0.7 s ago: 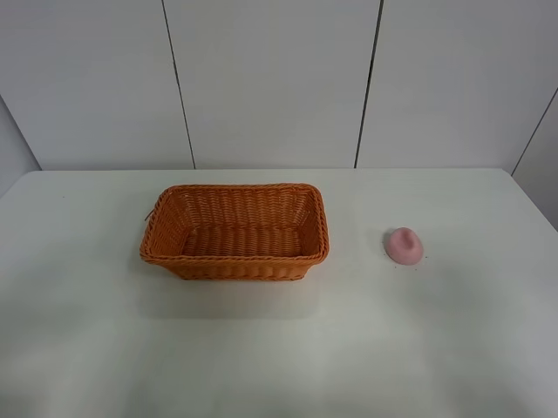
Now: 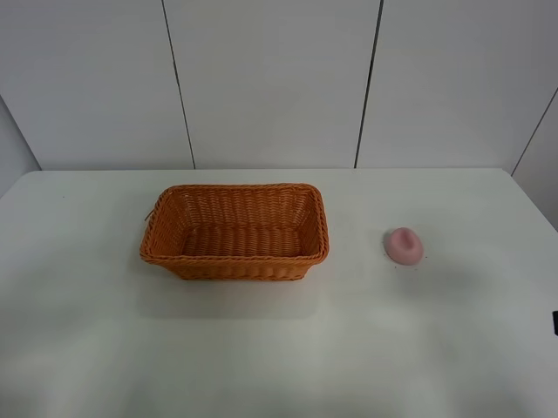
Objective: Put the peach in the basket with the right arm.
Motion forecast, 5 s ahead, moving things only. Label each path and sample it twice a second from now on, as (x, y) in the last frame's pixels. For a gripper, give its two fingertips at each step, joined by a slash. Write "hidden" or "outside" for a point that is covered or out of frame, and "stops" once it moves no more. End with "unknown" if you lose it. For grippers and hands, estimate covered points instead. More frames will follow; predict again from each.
pink peach: (405, 246) (405, 246) (405, 246) (405, 246) (409, 236) (419, 177) (361, 159) (267, 183) (250, 229) (247, 239) (247, 239)
black robot gripper: outside outside (392, 226)/(446, 219) (386, 246)/(436, 239) (397, 242)/(420, 237) (413, 180)/(420, 175) (354, 161)/(361, 156) (259, 183)/(265, 179) (241, 231)/(256, 223) (232, 230)/(279, 206) (252, 163)/(303, 148)

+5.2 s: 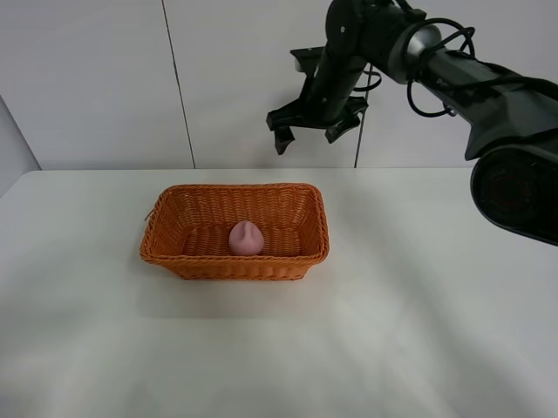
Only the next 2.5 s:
black robot gripper: (280, 153)/(330, 142) (394, 136)/(446, 133) (420, 142)/(477, 139) (458, 168)/(528, 164) (534, 310)/(555, 309) outside

